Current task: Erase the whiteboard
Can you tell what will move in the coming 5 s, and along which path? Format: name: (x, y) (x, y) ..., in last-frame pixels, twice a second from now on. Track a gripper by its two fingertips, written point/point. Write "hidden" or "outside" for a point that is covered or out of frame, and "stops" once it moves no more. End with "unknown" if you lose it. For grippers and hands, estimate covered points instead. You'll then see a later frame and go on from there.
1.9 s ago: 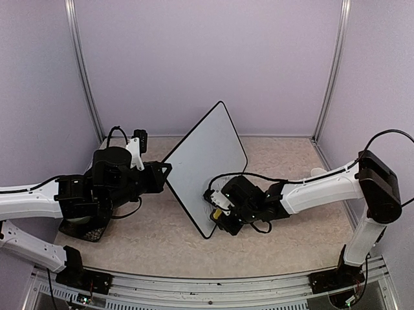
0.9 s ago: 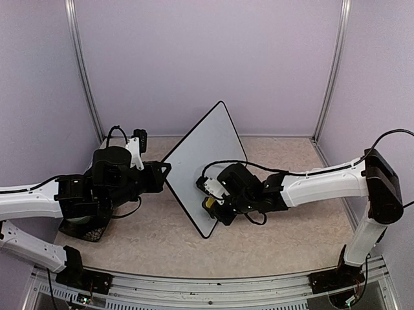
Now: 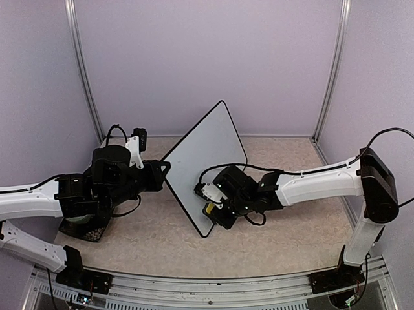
yellow and black eraser: (210, 211) (215, 222) (210, 215) (208, 194) (218, 204) (213, 195) (204, 182) (206, 188) (204, 186) (205, 187) (210, 195)
robot's right gripper: (211, 218)/(214, 213) (217, 229)/(220, 224) (211, 221)/(215, 216) (207, 194)/(212, 190) (219, 212)/(223, 208) (215, 206)/(219, 202) (203, 191)/(207, 187) (214, 213)/(217, 209) (198, 184)/(202, 180) (207, 199)/(210, 195) (204, 194)/(208, 190)

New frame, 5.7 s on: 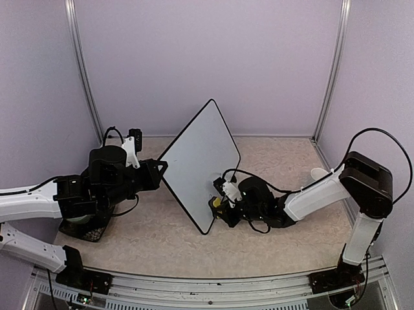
yellow and black eraser: (215, 205) (208, 189) (206, 183) (210, 191) (215, 199) (207, 189) (203, 184) (206, 181) (211, 172) (213, 171) (214, 171)
robot's left gripper: (164, 165)/(166, 164) (163, 164)/(164, 164) (162, 165)/(163, 165) (162, 165)/(163, 165) (162, 165)/(163, 165) (162, 165)/(163, 165) (161, 165)/(162, 165) (162, 165)/(163, 165) (161, 165)/(165, 164) (157, 150)/(170, 146) (162, 136)/(187, 130)
robot's right gripper: (213, 211)/(217, 207) (203, 188)/(207, 185) (212, 200)/(216, 197) (203, 179)/(207, 175) (213, 205)/(217, 202) (202, 192)/(206, 188) (201, 193)/(206, 190) (197, 192)/(201, 188) (208, 176)/(213, 173) (209, 178)/(214, 175) (211, 177)/(216, 174)

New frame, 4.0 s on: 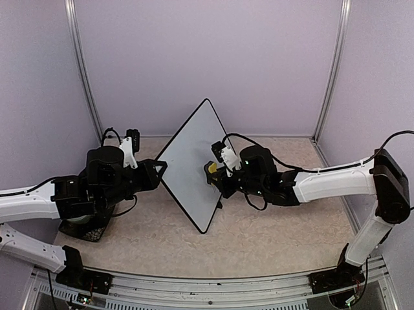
yellow and black eraser: (212, 171) (213, 171) (214, 171) (219, 174) (225, 178) (225, 183) (215, 187) (215, 187) (207, 195) (208, 190) (211, 186)
robot's left gripper: (161, 165)/(166, 164) (158, 148)/(171, 144) (162, 135)/(188, 129) (166, 135)/(185, 131) (174, 138)/(183, 136) (177, 138)/(180, 137) stops
robot's right gripper: (208, 177)/(213, 174) (209, 178)/(214, 174) (212, 177)/(216, 174) (219, 171)/(224, 168) (229, 172)/(233, 170) (223, 188)/(227, 186) (214, 193)/(219, 190) (215, 190)/(220, 188) (204, 202)/(209, 199) (208, 192)/(213, 189) (211, 189)/(215, 186)

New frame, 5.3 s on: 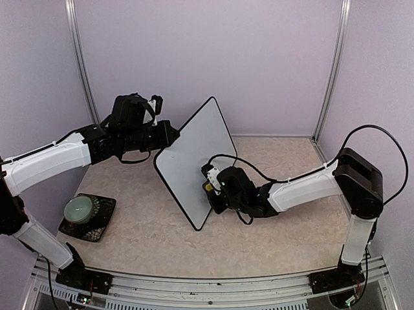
yellow and black eraser: (209, 190) (214, 187) (217, 183) (220, 178) (219, 178) (218, 178) (213, 185) (214, 181) (219, 173) (221, 178) (215, 179)
robot's right gripper: (208, 195)/(212, 191) (213, 192)/(217, 189) (213, 187)/(218, 185) (220, 182)/(225, 180) (209, 191)/(214, 188) (217, 182)/(222, 180) (212, 190)/(217, 187) (210, 188)/(215, 185) (220, 177)/(225, 175) (219, 182)/(224, 180) (212, 187)/(217, 185)

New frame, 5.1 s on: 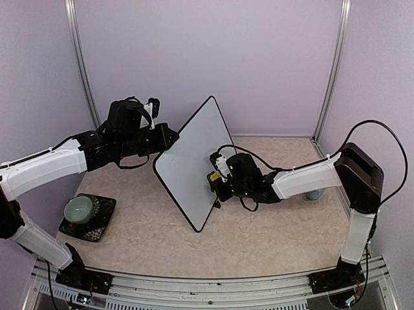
yellow and black eraser: (214, 179) (225, 163) (227, 164) (221, 173) (223, 166) (226, 156) (226, 160) (220, 172) (214, 175) (217, 165) (226, 156)
robot's right gripper: (213, 185)/(218, 182) (226, 165)/(231, 164) (227, 168)/(231, 167) (220, 178)/(225, 176) (212, 187)/(216, 184) (225, 168)/(230, 167) (225, 169)/(230, 168) (219, 179)/(224, 176) (212, 181)/(217, 178) (214, 172)/(218, 169) (225, 161)/(230, 159)

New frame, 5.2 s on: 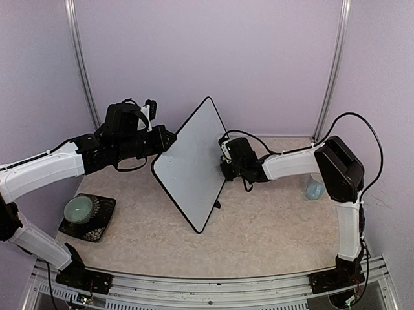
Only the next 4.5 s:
yellow and black eraser: (224, 163) (217, 169) (212, 171) (216, 164) (220, 158) (221, 159) (222, 162) (222, 173) (224, 168) (226, 170)
robot's right gripper: (225, 166)/(230, 164) (218, 175)/(222, 172) (211, 176)/(215, 173) (222, 159)/(227, 157) (216, 163)/(220, 162) (218, 162)/(222, 161) (218, 162)/(222, 162) (218, 179)/(222, 179) (223, 157)/(226, 158) (222, 171)/(226, 172)

